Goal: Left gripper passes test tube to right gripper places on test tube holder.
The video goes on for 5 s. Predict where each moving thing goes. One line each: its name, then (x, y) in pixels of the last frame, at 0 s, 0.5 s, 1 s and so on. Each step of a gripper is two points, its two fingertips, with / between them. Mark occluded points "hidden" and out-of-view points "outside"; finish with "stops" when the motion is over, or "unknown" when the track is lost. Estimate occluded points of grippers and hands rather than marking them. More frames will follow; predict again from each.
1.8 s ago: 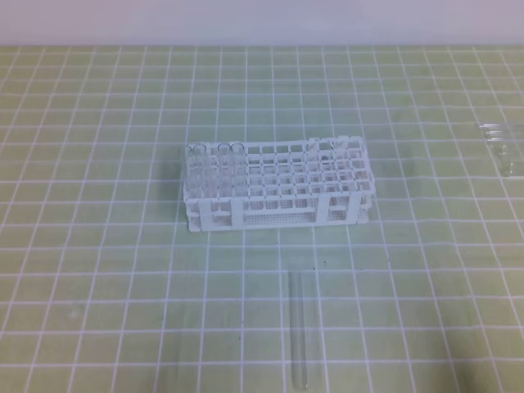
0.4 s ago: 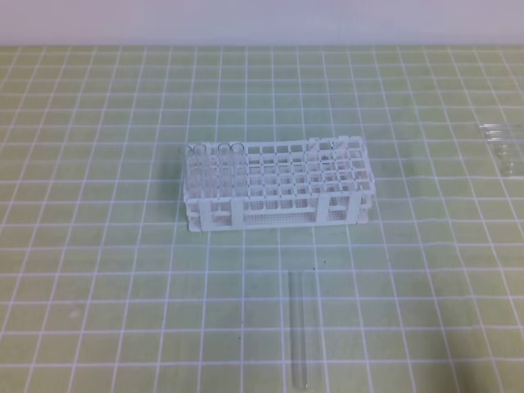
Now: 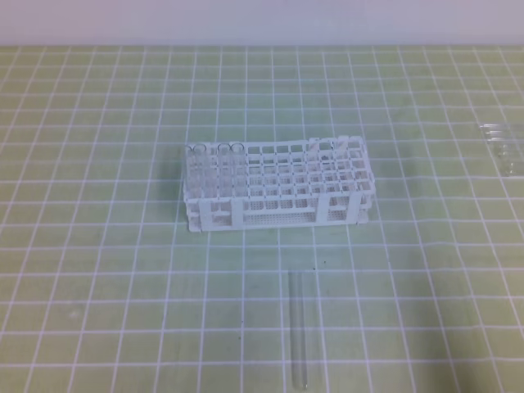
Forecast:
left gripper: outside outside (39, 232)/(46, 273) (215, 260)/(219, 287) (274, 309)/(295, 314) (267, 314)/(312, 332) (279, 329)/(330, 337) (270, 334)/(318, 343) (281, 330)/(327, 339) (284, 346)/(329, 355) (284, 341)/(327, 350)
right gripper: outside outside outside (508, 270)/(511, 255) (516, 282)/(517, 265) (512, 283)/(513, 267) stops

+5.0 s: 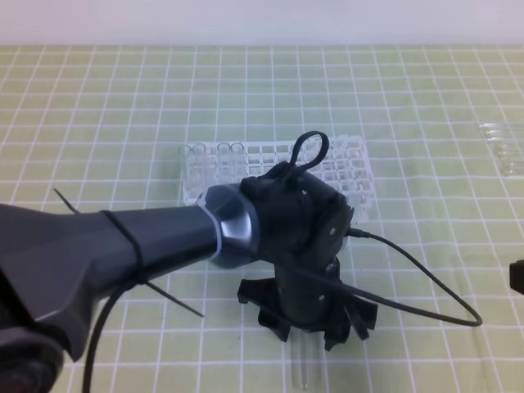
clear glass test tube: (298, 329) (298, 329) (298, 329) (299, 329) (299, 329) (304, 306) (319, 246) (295, 229) (261, 223) (231, 215) (215, 202)
left gripper: (284, 341)/(327, 350) (284, 342)/(325, 352) (277, 348)/(317, 359) (279, 352)/(305, 360) (279, 351)/(295, 359) (278, 331)/(294, 340) (285, 284)/(301, 291) (270, 262)/(287, 273) (250, 246)/(268, 262) (230, 232)/(249, 250) (216, 220)/(235, 237)
right gripper: (511, 282)/(512, 266) (508, 284)/(509, 268) (505, 287)/(506, 271) (504, 288)/(504, 272) (504, 288)/(504, 272) (504, 288)/(505, 271) (506, 286)/(507, 270) (498, 258)/(501, 241) (488, 223)/(493, 206) (470, 190)/(477, 173) (416, 163)/(424, 148)

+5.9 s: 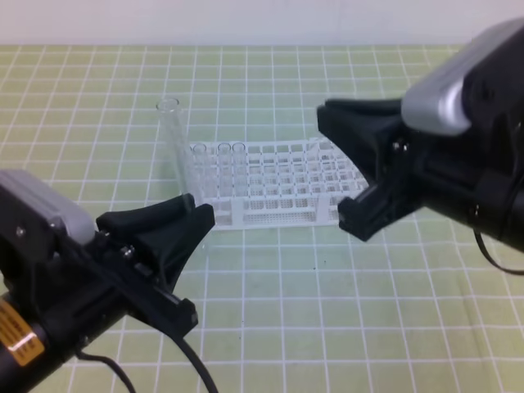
clear glass test tube: (187, 179) (191, 175) (195, 171) (195, 168) (192, 163) (190, 157) (186, 151) (189, 150) (189, 148) (183, 145) (180, 142)
left gripper: (190, 198)/(210, 213) (193, 195)/(213, 209) (195, 191)/(215, 206) (195, 188)/(215, 203) (195, 184)/(215, 199) (193, 179)/(214, 194) (192, 175)/(214, 191) (192, 175)/(213, 191) (191, 175)/(212, 191) (189, 172)/(210, 187) (187, 169)/(209, 182)
right gripper: (319, 116)/(328, 103) (257, 136)/(282, 107) (200, 149)/(240, 104) (163, 131)/(213, 77) (143, 117)/(197, 63) (131, 117)/(183, 64) (117, 102)/(165, 54) (119, 103)/(153, 67) (120, 105)/(154, 71) (116, 98)/(161, 55) (112, 81)/(152, 43)

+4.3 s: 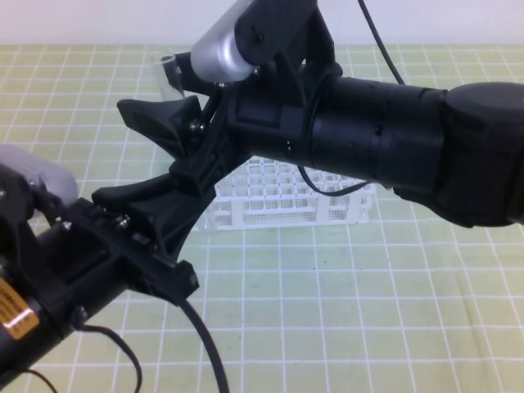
clear glass test tube: (186, 147) (179, 143) (180, 141) (180, 140) (177, 139) (199, 130) (250, 117) (310, 106) (312, 127) (309, 137) (322, 129)
left gripper: (190, 174)/(211, 190) (187, 170)/(209, 183) (187, 168)/(209, 181) (187, 167)/(208, 180) (186, 166)/(208, 180) (185, 155)/(211, 172) (152, 181)/(175, 199) (98, 236)/(110, 252) (90, 306)/(104, 323) (100, 356)/(111, 373) (100, 356)/(111, 373)
right gripper: (119, 108)/(165, 65) (112, 83)/(156, 40) (113, 79)/(146, 47) (113, 79)/(140, 53) (108, 79)/(128, 59) (135, 71)/(151, 53) (191, 55)/(208, 38) (252, 38)/(272, 21) (252, 59)/(271, 41) (247, 69)/(265, 50) (262, 61)/(281, 43)

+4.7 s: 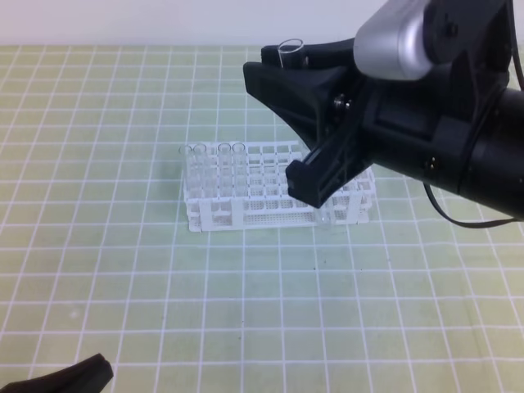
clear glass test tube: (308, 138) (331, 124) (354, 98) (384, 83) (385, 99) (346, 107) (301, 112) (255, 116) (256, 128) (257, 136) (256, 139)
right gripper: (245, 70)/(263, 52) (273, 55)/(293, 38) (307, 26)/(327, 11) (355, 6)/(376, 0) (365, 24)/(388, 17) (329, 35)/(351, 28) (284, 42)/(303, 35) (238, 48)/(255, 43) (243, 65)/(260, 61) (246, 78)/(262, 74) (245, 83)/(260, 79)

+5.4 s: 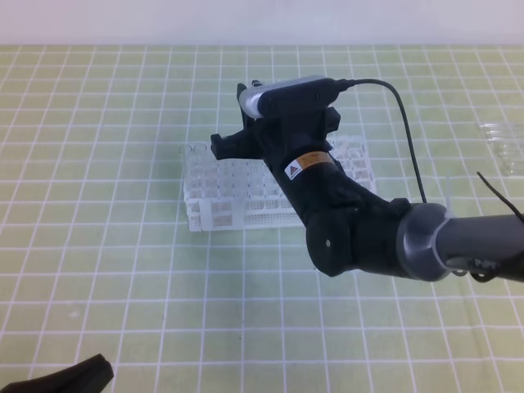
clear glass test tube: (254, 141) (255, 143) (255, 145) (255, 148) (253, 156) (249, 177) (248, 183) (247, 183) stops
right gripper: (241, 85)/(255, 81) (242, 87)/(257, 83) (244, 87)/(260, 84) (244, 91)/(259, 87) (242, 97)/(257, 94) (236, 101)/(258, 95) (235, 100)/(257, 95) (235, 99)/(253, 94) (232, 97)/(248, 93) (227, 94)/(243, 89) (227, 98)/(242, 93)

